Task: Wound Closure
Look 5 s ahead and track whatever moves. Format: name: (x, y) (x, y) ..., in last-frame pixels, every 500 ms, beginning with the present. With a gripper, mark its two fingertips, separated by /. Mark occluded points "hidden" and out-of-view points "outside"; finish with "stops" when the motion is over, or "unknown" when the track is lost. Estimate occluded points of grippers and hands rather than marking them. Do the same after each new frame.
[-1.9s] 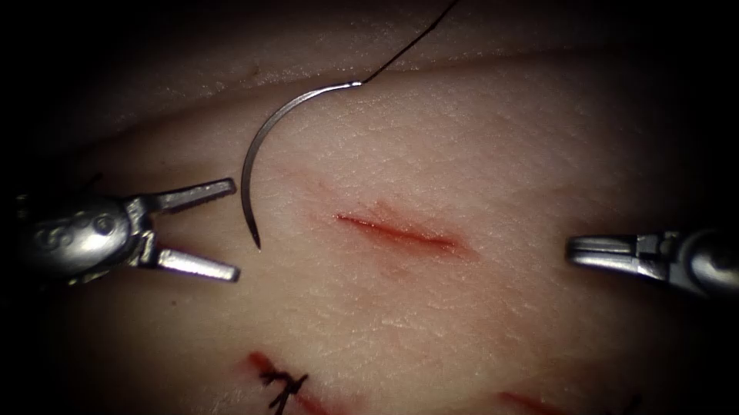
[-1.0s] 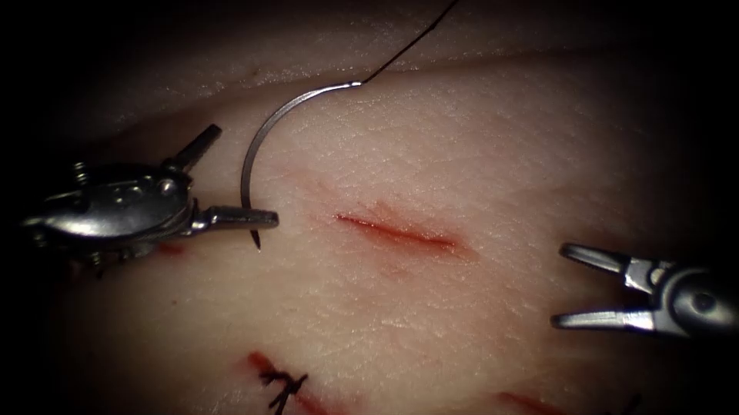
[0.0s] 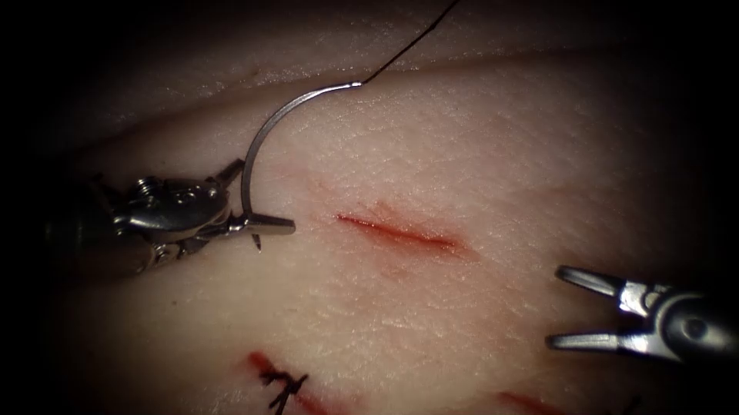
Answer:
curved suture needle with thread: (275, 136) (300, 127) (271, 118) (335, 189) (352, 192) (358, 195) (392, 193) (450, 188) (473, 177) (445, 159) (419, 153)
left gripper: (241, 164)/(294, 227) (261, 168)/(273, 182) (229, 158)/(242, 174) (300, 217)/(318, 237) (316, 221)/(336, 242) (324, 223)/(344, 245) (329, 229)/(362, 276) (336, 237)/(390, 328) (347, 247)/(403, 347) (364, 260)/(395, 318) (377, 272)/(387, 296)
right gripper: (557, 271)/(546, 342) (561, 282)/(548, 350) (555, 292)/(547, 330) (533, 189)/(485, 257) (449, 152)/(395, 211) (396, 137)/(345, 186) (412, 128)/(376, 166) (463, 113)/(443, 140) (478, 102)/(468, 123) (441, 97)/(432, 119) (409, 101)/(401, 124)

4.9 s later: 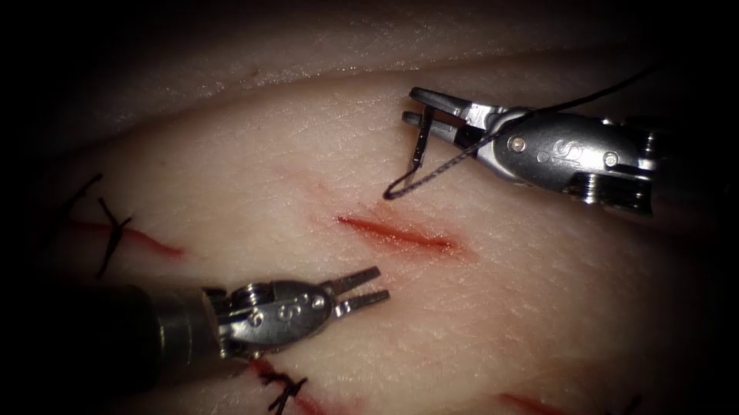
curved suture needle with thread: (421, 145) (411, 182) (400, 216) (392, 235) (394, 246) (409, 231) (415, 212) (409, 195) (402, 180) (395, 184) (383, 209)
left gripper: (378, 271)/(388, 295) (372, 276)/(383, 300) (368, 280)/(380, 304) (368, 277)/(378, 299) (369, 272)/(379, 293) (383, 276)/(390, 292) (380, 283)/(385, 295) (372, 285)/(377, 297) (369, 287)/(374, 299) (366, 290)/(370, 302) (361, 293)/(365, 306)
right gripper: (411, 93)/(403, 116) (402, 131)/(395, 153) (392, 166)/(385, 187) (384, 189)/(376, 209) (387, 203)/(378, 224) (403, 187)/(394, 207) (409, 164)/(401, 185) (410, 141)/(402, 161) (405, 120)/(398, 135) (392, 129)/(389, 138) (375, 169)/(372, 175)

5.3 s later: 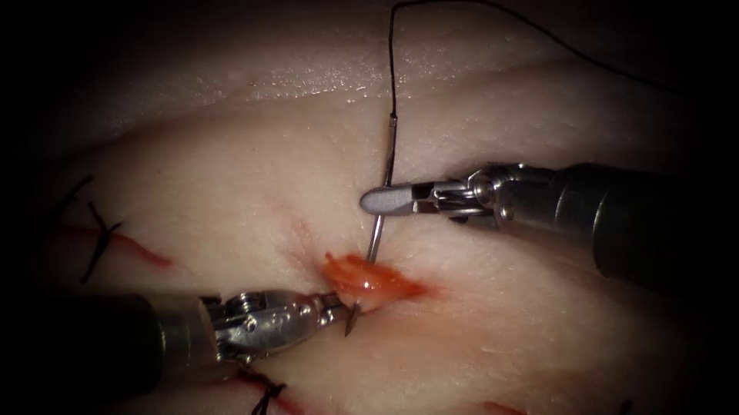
curved suture needle with thread: (375, 227) (372, 249) (384, 228) (385, 227) (382, 244) (383, 278) (381, 255) (385, 252) (385, 251) (385, 252) (383, 279)
left gripper: (357, 295)/(361, 308) (365, 289)/(368, 302) (361, 289)/(365, 301) (357, 290)/(360, 302) (348, 291)/(351, 304) (347, 289)/(351, 304) (346, 284)/(347, 311) (367, 285)/(361, 326) (372, 280)/(370, 344) (387, 289)/(384, 343) (396, 323)/(394, 348)
right gripper: (363, 198)/(360, 204) (364, 213)/(360, 228) (386, 154)/(374, 183) (394, 130)/(370, 167) (386, 154)/(379, 166) (398, 187)/(393, 201) (477, 143)/(474, 164) (487, 158)/(484, 182) (479, 175)/(476, 199) (478, 180)/(474, 204) (475, 186)/(471, 211)

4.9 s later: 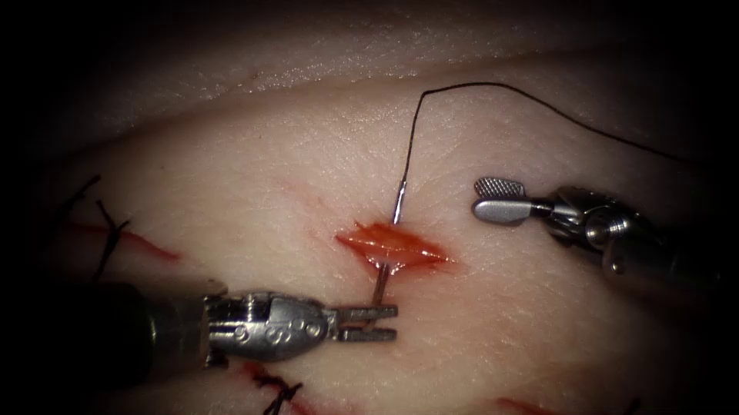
curved suture needle with thread: (383, 266) (380, 329) (373, 329) (372, 251) (396, 227) (409, 249) (406, 251) (404, 253) (402, 256) (423, 245) (449, 232)
left gripper: (397, 310)/(396, 335) (389, 372)/(386, 400) (377, 383)/(375, 400) (382, 315)/(386, 353) (414, 296)/(417, 331) (426, 324)/(427, 355) (427, 324)/(428, 353) (427, 327)/(427, 354) (423, 331)/(424, 357) (392, 308)/(396, 389) (366, 268)/(371, 362)
right gripper: (476, 186)/(472, 210) (470, 189)/(466, 213) (471, 203)/(469, 226) (483, 225)/(481, 251) (468, 228)/(465, 255) (431, 222)/(427, 243) (415, 217)/(410, 237) (391, 217)/(385, 234) (368, 225)/(364, 233) (395, 205)/(391, 213) (427, 176)/(421, 189)

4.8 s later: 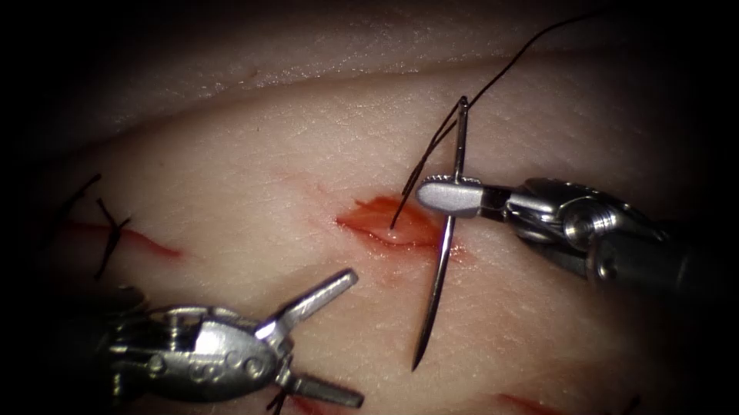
curved suture needle with thread: (447, 234) (453, 230) (460, 228) (459, 231) (447, 216) (430, 196) (408, 209) (404, 212) (404, 208) (403, 203) (403, 198)
left gripper: (354, 274)/(361, 401) (383, 258)/(385, 303) (391, 243)/(391, 254) (393, 228)/(391, 237) (387, 222)/(379, 247) (376, 224)/(360, 270) (376, 224)/(362, 273) (382, 209)/(372, 276) (378, 245)/(371, 299) (373, 281)/(370, 323) (372, 304)/(371, 338)
right gripper: (424, 183)/(418, 194) (433, 166)/(426, 182) (443, 156)/(436, 175) (443, 158)/(436, 178) (433, 141)/(426, 162) (420, 117)/(413, 137) (404, 122)/(396, 142) (397, 133)/(390, 153) (396, 129)/(389, 149) (395, 125)/(389, 144) (395, 120)/(388, 139)

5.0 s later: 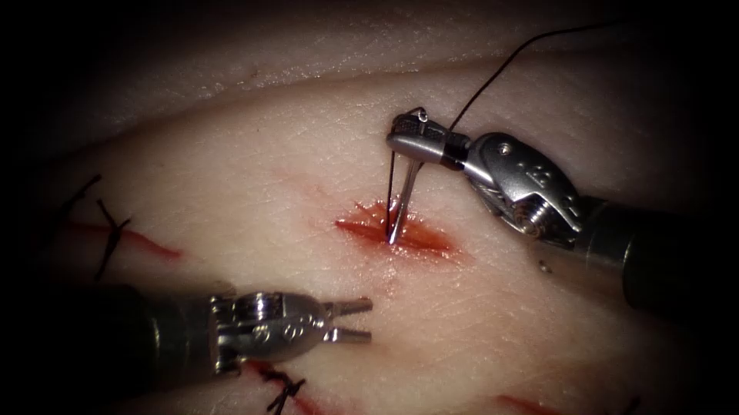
curved suture needle with thread: (403, 198) (405, 196) (405, 196) (405, 193) (400, 198) (393, 221) (387, 243) (391, 240) (394, 236) (398, 232) (403, 224)
left gripper: (372, 304)/(371, 338) (373, 305)/(372, 337) (372, 309)/(370, 339) (372, 310)/(369, 338) (372, 310)/(370, 339) (368, 319)/(367, 345) (364, 326)/(363, 350) (362, 315)/(361, 344) (361, 303)/(359, 338) (368, 290)/(363, 334) (404, 272)/(395, 337)
right gripper: (395, 120)/(388, 139) (394, 120)/(388, 137) (390, 129)/(385, 145) (390, 127)/(385, 142) (383, 137)/(379, 151) (375, 165)/(371, 178) (374, 188)/(370, 200) (399, 175)/(398, 190) (424, 162)/(427, 180) (446, 158)/(454, 178) (462, 187)/(475, 209)

